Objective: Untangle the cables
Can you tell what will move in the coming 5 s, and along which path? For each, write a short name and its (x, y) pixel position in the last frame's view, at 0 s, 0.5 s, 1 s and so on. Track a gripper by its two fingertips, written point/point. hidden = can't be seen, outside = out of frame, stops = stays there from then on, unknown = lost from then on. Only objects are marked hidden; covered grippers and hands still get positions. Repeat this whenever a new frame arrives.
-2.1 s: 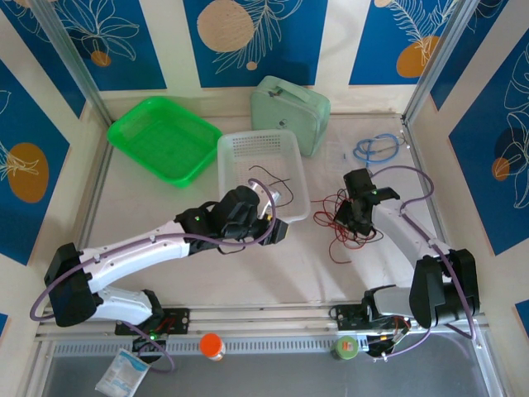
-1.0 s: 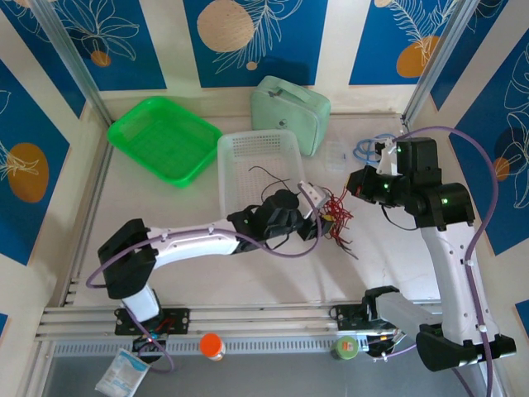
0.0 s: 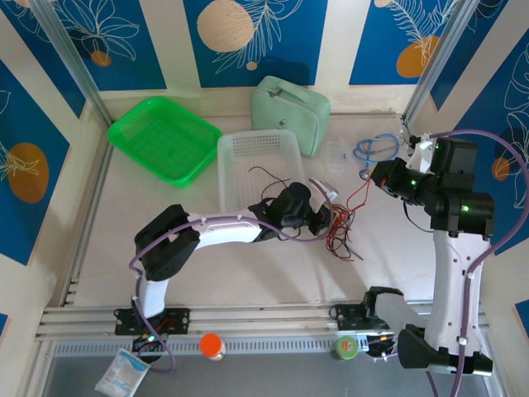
red cable: (352, 202) (365, 177) (378, 152) (357, 167) (327, 174) (262, 150) (197, 126) (179, 140) (179, 148) stops
red cable: (339, 227) (336, 229) (332, 232) (323, 233) (316, 234) stops
red cable: (336, 227) (333, 230) (330, 232) (320, 233) (312, 235) stops
red cable: (339, 234) (336, 235) (332, 237) (323, 239) (316, 241) stops
robot's left gripper: (336, 214)/(336, 214) (341, 226)/(341, 226) (332, 206)/(348, 226) (332, 182)/(349, 213) (337, 191)/(338, 191) (316, 159)/(316, 159) (206, 91)/(206, 91) (164, 111)/(165, 111) (171, 147)/(188, 140) (156, 136)/(183, 126) (187, 137)/(219, 137)
robot's right gripper: (374, 171)/(374, 171) (399, 135)/(399, 135) (398, 133)/(398, 133) (361, 168)/(361, 168) (351, 173)/(351, 173) (342, 176)/(362, 186) (340, 201)/(361, 212) (337, 212)/(357, 223) (333, 218)/(353, 230) (328, 227)/(349, 239) (329, 230)/(346, 241)

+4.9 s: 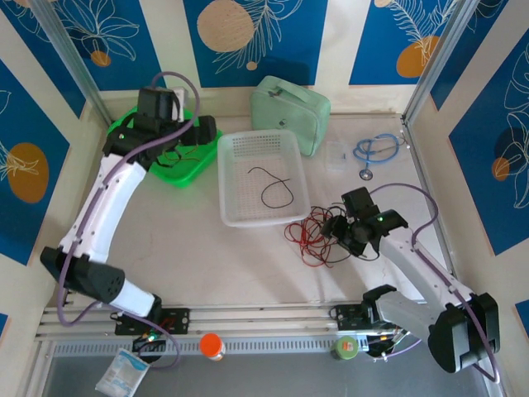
red cable: (316, 234) (316, 234) (317, 232) (340, 224) (340, 231) (339, 238) (338, 239) stops
red cable: (312, 235) (312, 235) (314, 234) (337, 227) (337, 233) (337, 241) (335, 245) (332, 248) stops
red cable: (316, 241) (316, 241) (317, 240) (339, 234) (341, 239) (341, 244) (337, 247) (334, 251) stops
black cable: (339, 227) (341, 227) (348, 220) (361, 202) (352, 195) (352, 197) (354, 209) (355, 220) (356, 226) stops
black cable: (331, 242) (331, 242) (333, 241) (353, 232) (349, 222) (349, 222) (348, 226) (347, 230) stops
robot's left gripper: (177, 129)/(209, 126) (216, 166)/(248, 175) (251, 193)/(279, 208) (294, 205)/(314, 224) (325, 202)/(336, 217) (334, 210)/(334, 210) (329, 216)/(329, 216) (335, 218)/(335, 218) stops
robot's right gripper: (328, 234)/(345, 244) (335, 220)/(349, 233) (352, 215)/(352, 216) (363, 201)/(363, 201) (355, 195)/(355, 195) (360, 198)/(361, 198) (360, 219)/(363, 223) (362, 211)/(373, 226) (347, 212)/(360, 226) (353, 201)/(360, 207) (354, 199)/(358, 204)

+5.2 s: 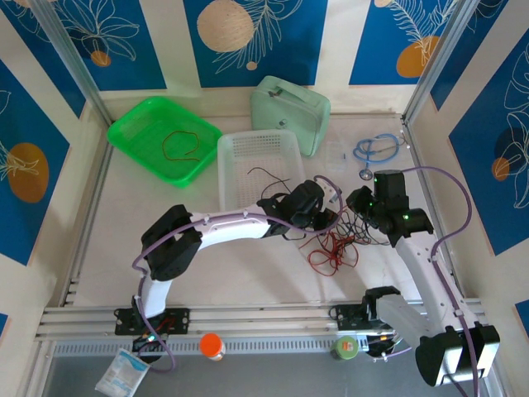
red cable: (336, 240) (336, 240) (343, 215) (351, 201) (357, 196) (374, 186) (385, 181) stops
red cable: (331, 250) (331, 250) (342, 230) (347, 221) (349, 220) (355, 216) (360, 219) (360, 225) stops
red cable: (332, 252) (332, 252) (344, 236) (346, 229) (347, 230) (351, 226) (353, 229) (352, 235) stops
black cable: (357, 227) (357, 227) (358, 223) (360, 222) (363, 224) (365, 227) (368, 231) stops
black cable: (349, 232) (349, 232) (352, 230) (354, 231) (354, 232) (358, 234) (361, 237) stops
robot's left gripper: (336, 219)/(336, 219) (336, 219)/(336, 219) (327, 216)/(346, 228) (326, 207)/(343, 220) (335, 211)/(349, 220) (344, 218)/(346, 219) (341, 221)/(341, 221) (336, 197)/(356, 209) (333, 201)/(351, 219) (357, 196)/(373, 218) (375, 193)/(379, 198)
robot's right gripper: (353, 199)/(358, 203) (356, 200)/(356, 200) (361, 177)/(361, 177) (375, 149)/(376, 149) (383, 145)/(383, 146) (417, 125)/(418, 125) (449, 96)/(449, 96) (437, 115)/(438, 116) (449, 104)/(449, 104) (444, 103)/(445, 103) (444, 107)/(444, 108)

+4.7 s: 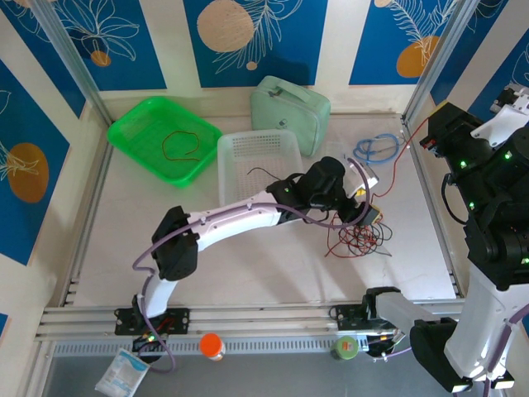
red cable: (391, 181) (387, 184) (369, 179) (374, 160) (339, 137) (276, 109) (206, 106) (183, 130) (179, 144) (183, 146) (188, 150)
red cable: (360, 226) (358, 224) (350, 214) (344, 211) stops
red cable: (352, 236) (352, 236) (345, 223) (331, 217) (325, 214) stops
black cable: (369, 235) (369, 235) (366, 227) (356, 226) (351, 226) stops
black cable: (362, 238) (362, 238) (362, 234) (350, 233) (344, 233) stops
robot's left gripper: (365, 194)/(378, 213) (378, 189)/(378, 189) (377, 161)/(377, 161) (373, 133)/(373, 133) (372, 129)/(372, 129) (322, 94)/(322, 94) (182, 73)/(182, 73) (144, 116)/(144, 116) (155, 148)/(176, 135) (154, 142)/(177, 128) (157, 152)/(177, 138)
robot's right gripper: (444, 103)/(445, 103) (439, 124)/(439, 124) (401, 158)/(416, 168) (392, 180)/(414, 202) (359, 219)/(372, 236) (344, 226)/(358, 240) (342, 223)/(357, 236) (339, 226)/(354, 238) (337, 228)/(353, 239) (335, 221)/(351, 232) (338, 213)/(352, 221)

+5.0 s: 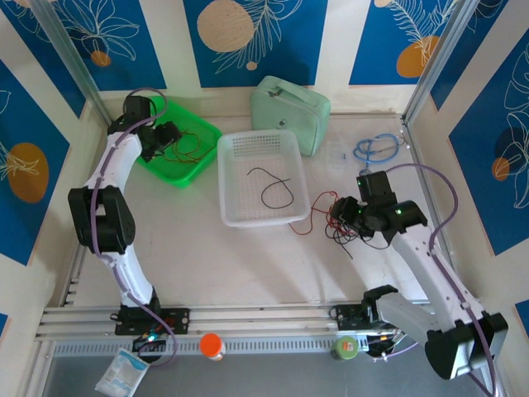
red cable: (342, 210) (346, 199) (349, 188) (344, 194) (334, 211) (332, 214) stops
red cable: (325, 214) (332, 208) (339, 203) (338, 208) (332, 222) (331, 225) (337, 222) (338, 229) stops
black cable: (350, 225) (353, 211) (356, 197) (357, 194) (356, 199) (362, 191) (374, 167) (392, 155) (395, 160) (395, 169) (370, 174)
black cable: (342, 233) (346, 228) (350, 224) (348, 232) (341, 250) stops
robot's left gripper: (157, 152)/(177, 138) (187, 148)/(210, 139) (219, 158)/(244, 155) (301, 179)/(323, 184) (326, 191)/(346, 198) (344, 200)/(363, 210) (351, 209)/(360, 214) (349, 217)/(353, 219) (359, 191)/(376, 201) (320, 165)/(348, 180) (224, 141)/(262, 151)
robot's right gripper: (337, 213)/(352, 221) (343, 200)/(354, 206) (357, 189)/(357, 189) (377, 164)/(377, 164) (370, 172)/(370, 172) (380, 160)/(381, 160) (399, 139)/(399, 139) (426, 112)/(426, 112) (436, 121)/(436, 121) (442, 133)/(442, 133) (365, 135)/(365, 135)

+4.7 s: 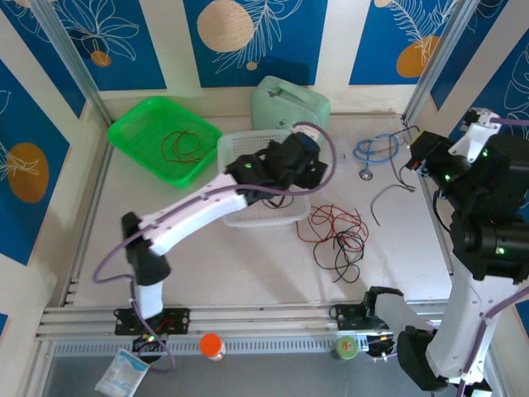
red cable: (331, 216) (331, 216) (331, 216) (331, 216) (331, 216) (331, 216) (331, 217) (331, 217) (331, 215) (335, 201) (340, 182)
black cable: (394, 172) (354, 175) (314, 178) (274, 180) (275, 181) (273, 181) stops
robot's left gripper: (284, 150)/(316, 164) (199, 149)/(238, 156) (196, 161)/(233, 170) (237, 178)/(268, 193) (293, 201)/(317, 220) (323, 212)/(343, 225) (321, 202)/(334, 211) (325, 209)/(334, 215) (331, 210)/(331, 210) (343, 160)/(343, 160) (344, 145)/(344, 145)
robot's right gripper: (422, 134)/(423, 134) (323, 136)/(324, 136) (277, 153)/(277, 153) (265, 157)/(284, 159) (344, 133)/(368, 144) (370, 167)/(390, 178) (374, 177)/(392, 187) (373, 179)/(391, 189) (375, 182)/(392, 192) (363, 199)/(378, 210) (349, 205)/(362, 218)

